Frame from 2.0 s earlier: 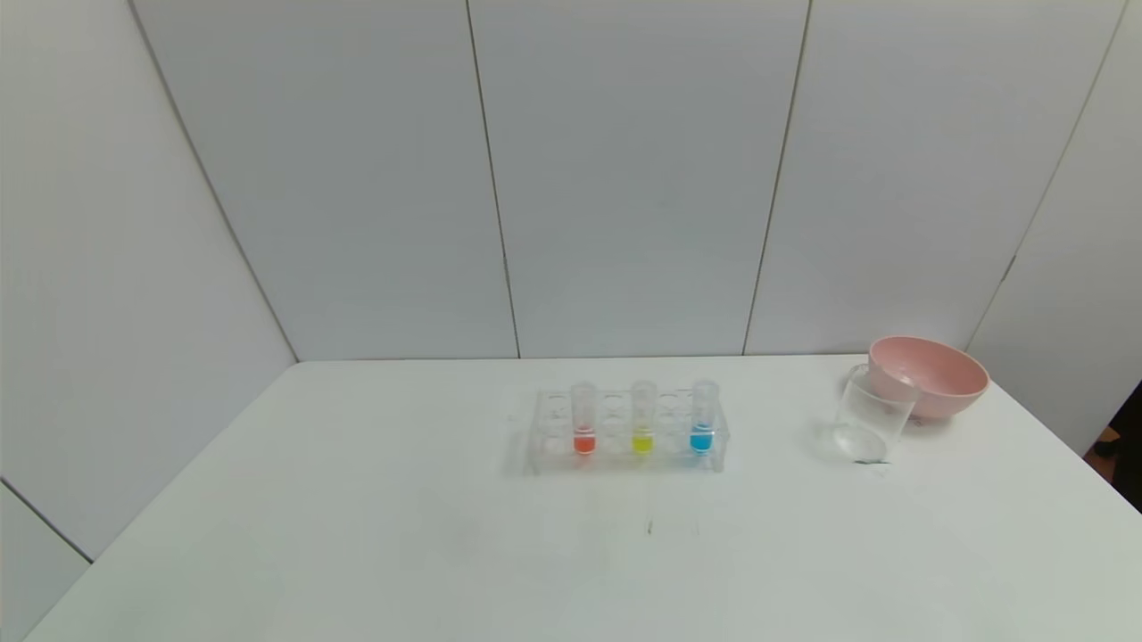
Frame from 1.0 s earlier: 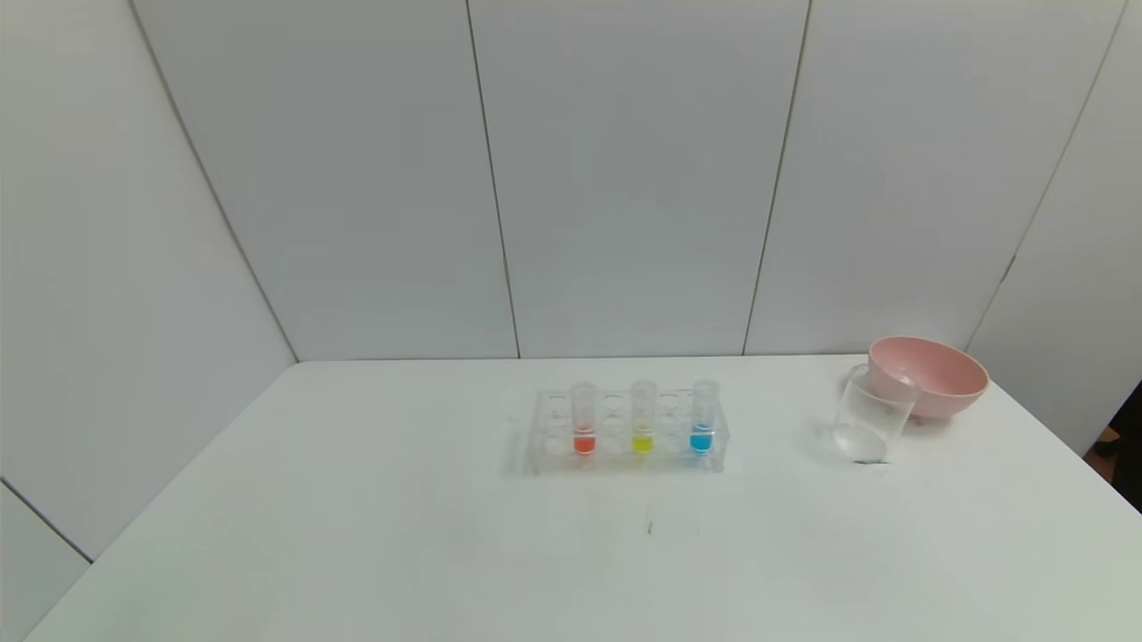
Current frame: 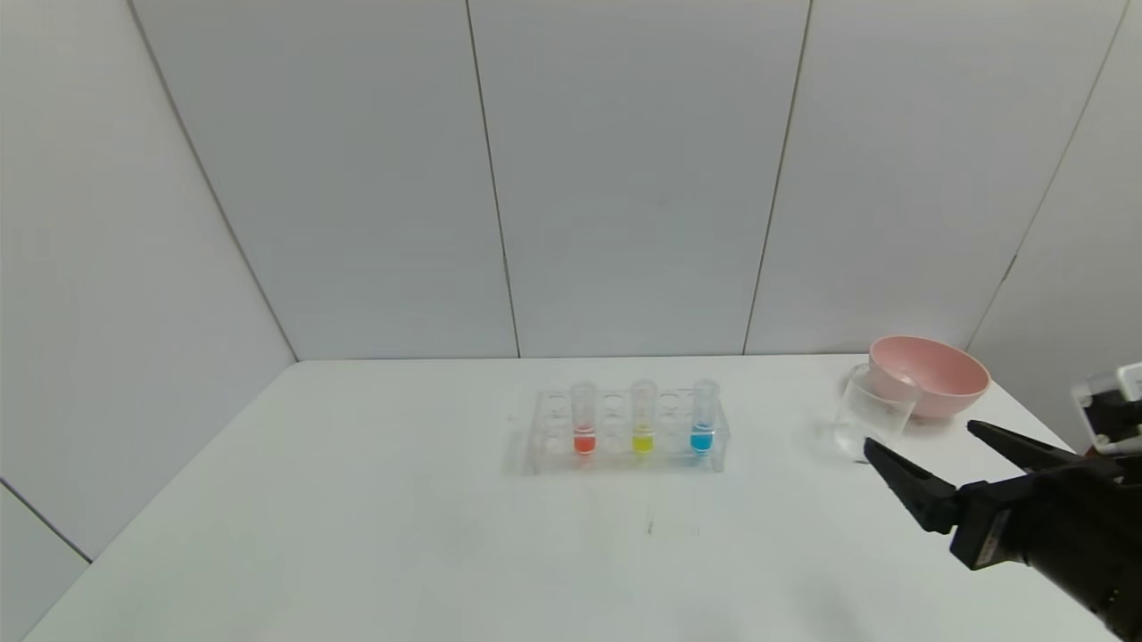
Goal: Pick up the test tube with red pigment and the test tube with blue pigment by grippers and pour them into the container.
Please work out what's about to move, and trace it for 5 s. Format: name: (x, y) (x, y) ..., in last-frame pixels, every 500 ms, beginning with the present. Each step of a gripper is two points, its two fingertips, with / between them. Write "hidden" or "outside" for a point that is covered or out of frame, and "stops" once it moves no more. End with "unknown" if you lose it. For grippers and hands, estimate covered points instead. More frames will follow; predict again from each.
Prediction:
robot's right gripper: (873, 444)/(973, 427) (711, 450)/(812, 429) (601, 454)/(691, 431) (549, 447)/(631, 427) (542, 430)/(617, 412) (546, 413)/(620, 397) (557, 404)/(606, 394) (574, 400)/(594, 396) (571, 385)/(590, 380) (577, 346)/(598, 341) (581, 341)/(602, 336)

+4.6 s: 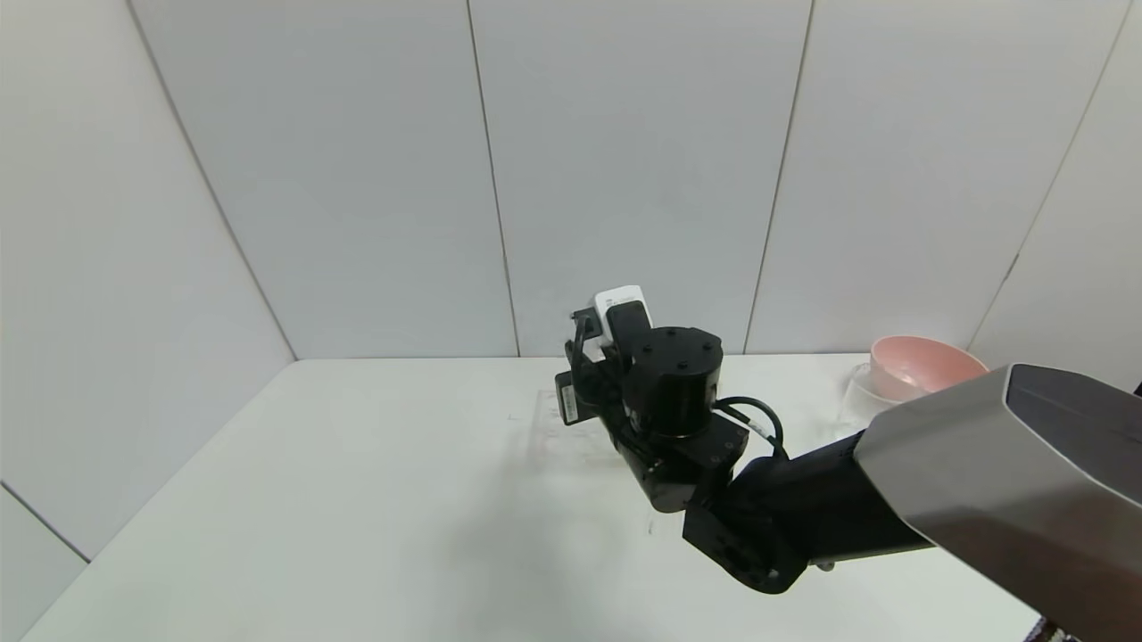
test tube with red pigment: hidden hidden (680, 423) (874, 396) (988, 374) (1011, 355) (996, 356) (982, 356) (969, 357) (973, 355) (981, 356)
robot's right gripper: (577, 343)/(598, 337) (583, 349)/(605, 342) (673, 406)/(692, 395) (873, 378)/(889, 371) (996, 351)/(1012, 347) (1004, 334)/(1019, 330) (963, 330)/(977, 323) (941, 327)/(953, 315) (948, 347)/(957, 333) (955, 353)/(960, 336) (960, 355)/(964, 338)

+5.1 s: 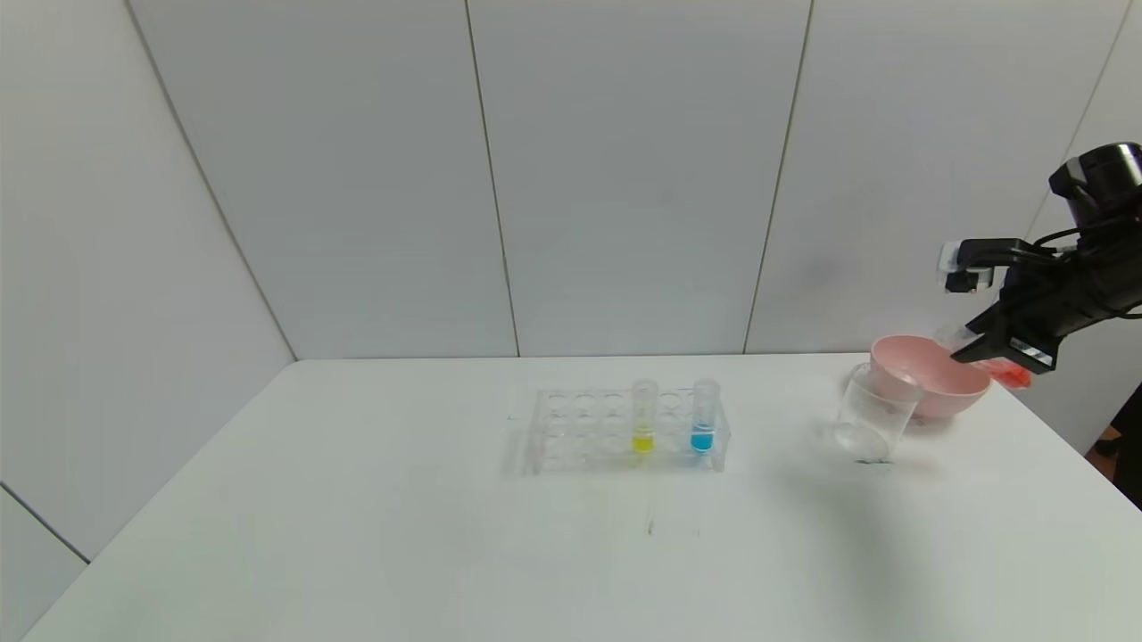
test tube with red pigment: (983, 357) (988, 367) (978, 364) (971, 358) (979, 352) (988, 346) (999, 342) (1006, 339) (994, 340) (980, 350) (972, 324)
robot's right gripper: (959, 355)/(963, 338) (963, 367)/(966, 350) (952, 361)/(955, 343) (949, 363)/(951, 344) (954, 358)/(954, 339) (965, 354)/(962, 333) (965, 355)/(959, 335) (973, 354)/(966, 333) (963, 354)/(955, 333) (949, 356)/(950, 335) (935, 314)/(943, 301)

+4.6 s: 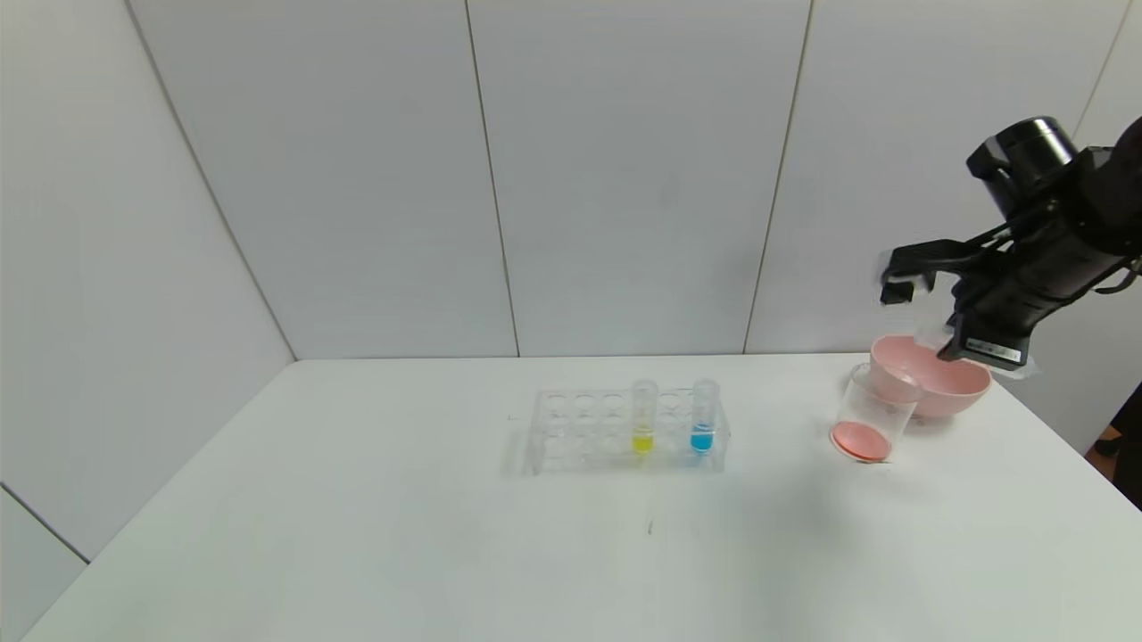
test tube with red pigment: (976, 353) (971, 316) (1010, 310) (1043, 334) (1022, 327) (974, 319) (952, 327) (932, 357) (915, 378) stops
robot's right gripper: (943, 354)/(946, 334) (949, 295)/(958, 285) (1001, 280)/(1015, 273) (1052, 308)/(1069, 304) (1028, 309)/(1046, 307) (974, 289)/(990, 287) (944, 309)/(959, 308) (937, 310)/(968, 308) (940, 318)/(990, 314) (951, 359)/(1011, 355) (906, 387)/(987, 385)

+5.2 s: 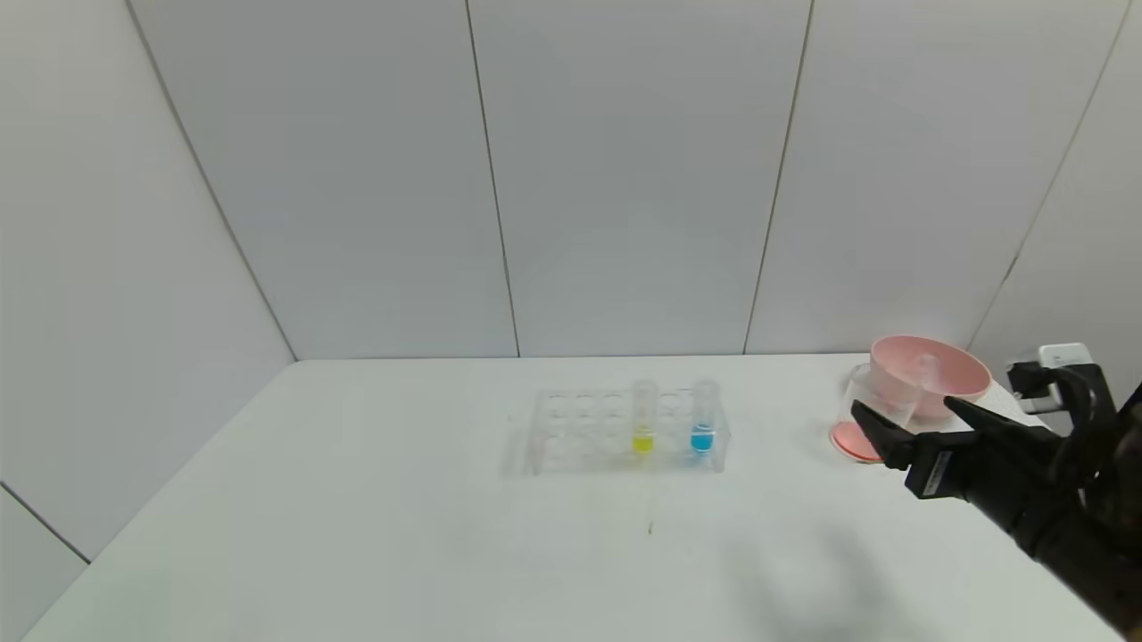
robot's right gripper: (864, 405)/(953, 401) (774, 434)/(872, 428) (709, 460)/(805, 449) (696, 443)/(786, 436) (679, 402)/(760, 397) (669, 394)/(745, 389) (667, 393)/(742, 388) (690, 394)/(721, 392) (697, 392)/(717, 391) (704, 368)/(725, 366) (714, 343)/(737, 341)

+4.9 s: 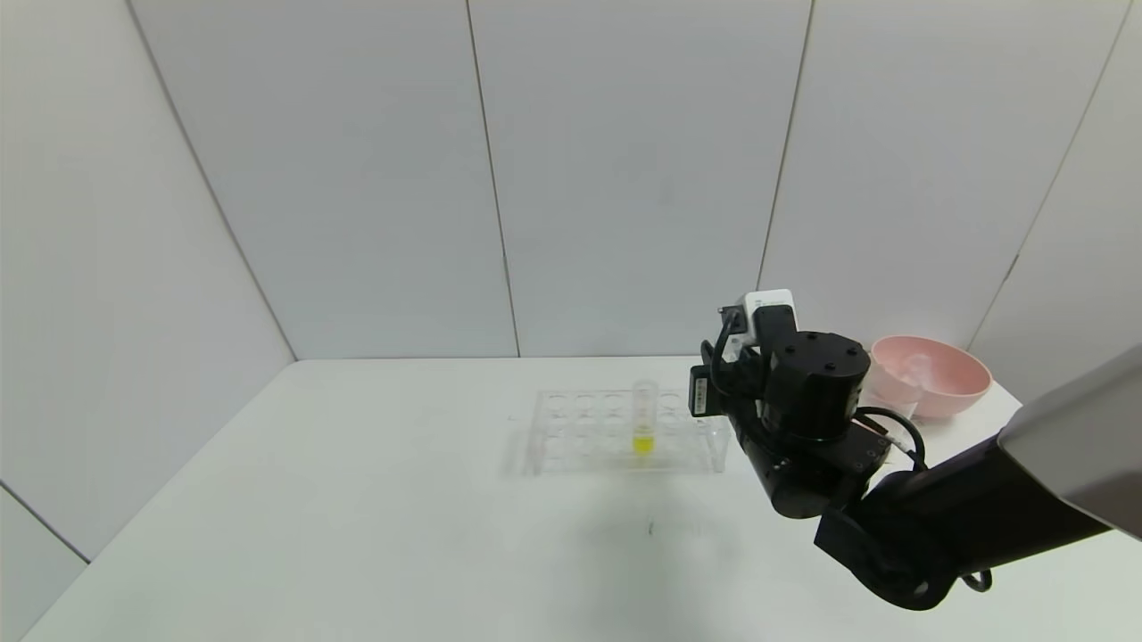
test tube with blue pigment: hidden hidden (805, 388) (961, 381) (1091, 367) (1048, 336) (1005, 334) (999, 342) (992, 349) (986, 355) (983, 356)
robot's right gripper: (712, 345)/(735, 343) (717, 344)/(740, 342) (771, 370)/(792, 364) (951, 372)/(965, 367) (1079, 343)/(1093, 335) (1011, 318)/(1024, 311) (963, 314)/(973, 303) (939, 324)/(946, 311) (951, 346)/(955, 329) (951, 361)/(953, 343) (944, 366)/(946, 347)

